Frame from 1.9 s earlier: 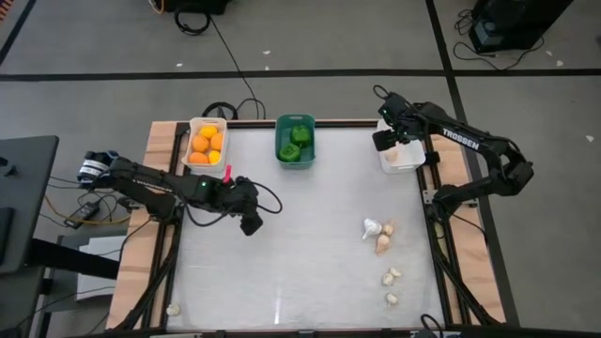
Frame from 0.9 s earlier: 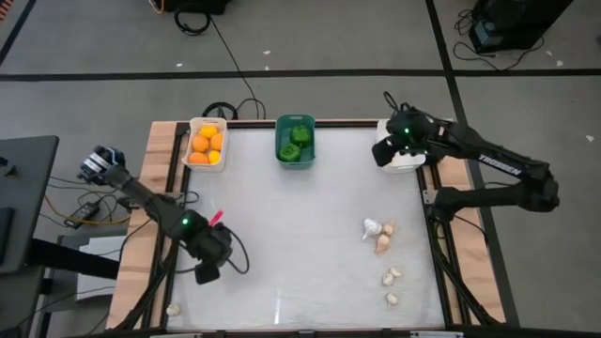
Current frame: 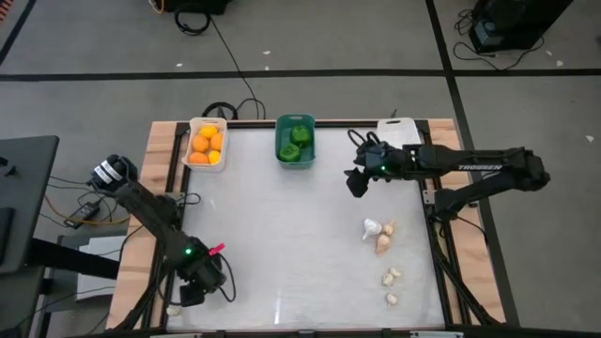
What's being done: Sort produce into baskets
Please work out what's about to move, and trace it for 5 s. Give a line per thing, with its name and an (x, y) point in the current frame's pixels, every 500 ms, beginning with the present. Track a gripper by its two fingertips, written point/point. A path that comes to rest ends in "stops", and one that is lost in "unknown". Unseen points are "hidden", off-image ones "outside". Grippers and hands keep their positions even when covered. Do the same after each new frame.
robot's left gripper: (188, 274)/(189, 290) (186, 280)/(188, 297) (179, 286)/(183, 302) (169, 303)/(174, 318) (163, 304)/(169, 318) (167, 305)/(174, 318) (169, 292)/(171, 305) (173, 286)/(174, 299) (192, 299)/(191, 315) (181, 291)/(178, 313) (185, 292)/(186, 302)

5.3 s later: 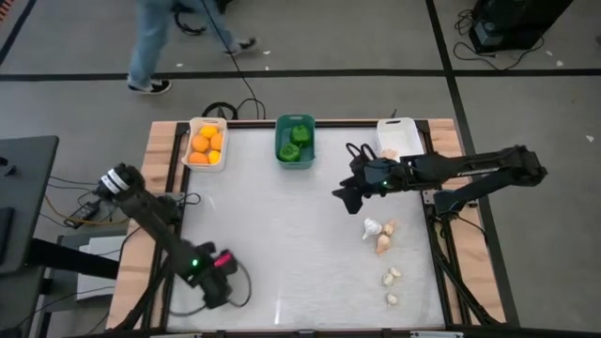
small cream garlic bulb: hidden hidden (303, 207) (304, 205) (304, 202) (307, 197) (311, 192) hidden hidden (403, 156) (404, 156)
robot's left gripper: (215, 276)/(217, 286) (271, 238)/(274, 248) (303, 205)/(306, 215) (308, 198)/(310, 210) (310, 196)/(312, 208) (310, 193)/(312, 208) (304, 182)/(309, 201) (292, 183)/(297, 198) (291, 173)/(294, 189) (291, 171)/(293, 187) (320, 194)/(319, 210)
robot's right gripper: (333, 194)/(340, 185) (319, 214)/(324, 207) (316, 210)/(320, 204) (311, 208)/(315, 204) (303, 207)/(306, 204) (304, 203)/(305, 201) (319, 179)/(322, 178) (387, 146)/(393, 146) (394, 149)/(406, 148) (381, 161)/(395, 156) (379, 204)/(390, 197)

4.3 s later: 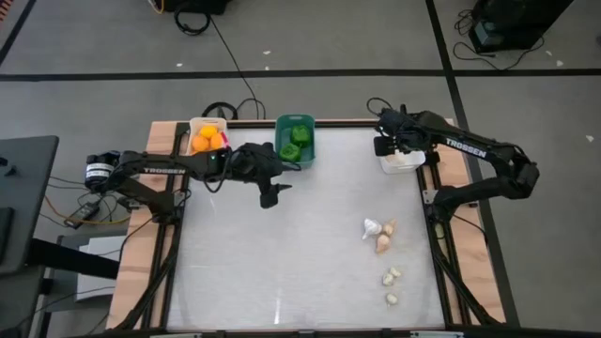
large white garlic bulb: (372, 227) (372, 227) (372, 227) (372, 227) (372, 227) (372, 227) (372, 227) (372, 227) (375, 202) (377, 177) (380, 171)
robot's left gripper: (290, 170)/(292, 187) (303, 184)/(303, 199) (346, 206)/(345, 221) (375, 217)/(373, 234) (372, 216)/(370, 238) (375, 216)/(372, 237) (378, 217)/(376, 236) (375, 221)/(374, 235) (383, 196)/(381, 209) (385, 170)/(382, 187) (388, 166)/(385, 184)
robot's right gripper: (392, 148)/(408, 146) (372, 189)/(383, 183) (395, 215)/(404, 205) (407, 220)/(415, 208) (409, 223)/(416, 211) (407, 222)/(415, 210) (405, 220)/(414, 210) (407, 224)/(415, 214) (388, 208)/(398, 202) (382, 179)/(389, 177) (371, 173)/(377, 172)

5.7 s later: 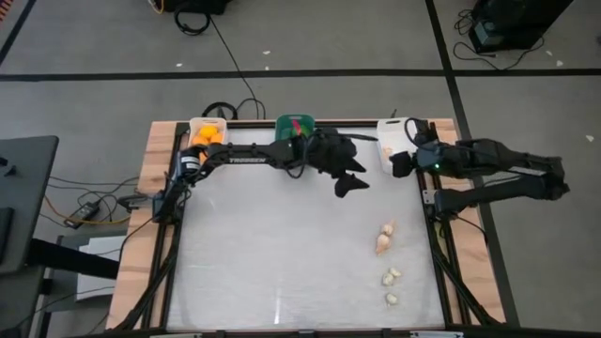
robot's left gripper: (367, 171)/(369, 187) (353, 179)/(354, 193) (323, 197)/(325, 212) (313, 201)/(317, 216) (343, 188)/(346, 204) (355, 198)/(358, 213) (365, 207)/(367, 222) (372, 218)/(375, 235) (383, 228)/(386, 250) (381, 227)/(389, 247) (379, 231)/(388, 250)
robot's right gripper: (390, 158)/(402, 156) (399, 147)/(413, 146) (387, 139)/(400, 136) (390, 144)/(408, 140) (385, 154)/(400, 150) (389, 192)/(398, 188) (383, 222)/(391, 215) (399, 239)/(407, 228) (413, 239)/(422, 228) stops

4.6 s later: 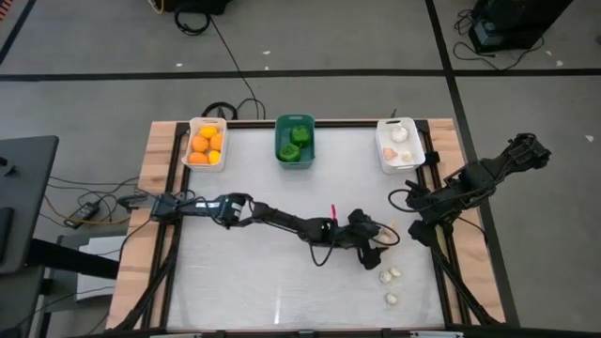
beige garlic bulb: (388, 228) (388, 229) (392, 222) (395, 206) (389, 194) (390, 192) (391, 190) hidden hidden hidden hidden
tan garlic bulb: (382, 243) (381, 243) (384, 233) (386, 216) hidden (357, 215) stops
robot's left gripper: (381, 229)/(389, 249) (379, 231)/(388, 250) (385, 228)/(387, 236) (388, 201)/(390, 211) (386, 193)/(385, 202) (390, 194)/(389, 203) (383, 196)/(382, 205) (361, 193)/(361, 204) (342, 196)/(341, 206) (359, 192)/(359, 202) (360, 199)/(357, 217)
robot's right gripper: (414, 240)/(423, 227) (414, 240)/(423, 229) (410, 236)/(419, 224) (403, 212)/(412, 203) (395, 195)/(402, 188) (386, 200)/(393, 193) (385, 194)/(391, 191) (415, 155)/(423, 155) (404, 153)/(411, 155) (399, 144)/(414, 147) (384, 158)/(399, 159)

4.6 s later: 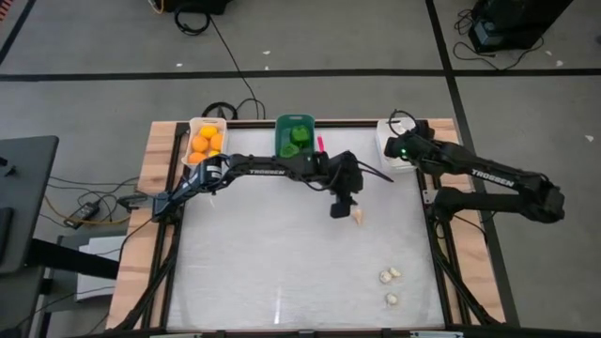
tan garlic bulb: (357, 215) (357, 215) (357, 215) (355, 205) (352, 187) (349, 176) (347, 188) (346, 198) (347, 200) (351, 196) (352, 192)
robot's left gripper: (358, 193)/(357, 204) (362, 201)/(359, 221) (364, 203)/(362, 222) (362, 203)/(362, 220) (359, 193)/(359, 204) (357, 170)/(356, 183) (353, 181)/(352, 194) (354, 195)/(353, 209) (356, 193)/(355, 207) (359, 191)/(359, 204) (359, 184)/(360, 197)
robot's right gripper: (399, 144)/(415, 147) (384, 162)/(398, 162) (384, 164)/(397, 163) (380, 171)/(392, 172) (372, 193)/(381, 193) (351, 175)/(355, 173) (339, 181)/(341, 179) (338, 193)/(339, 190) (339, 196)/(340, 194) (342, 190)/(343, 188) (342, 185)/(343, 184)

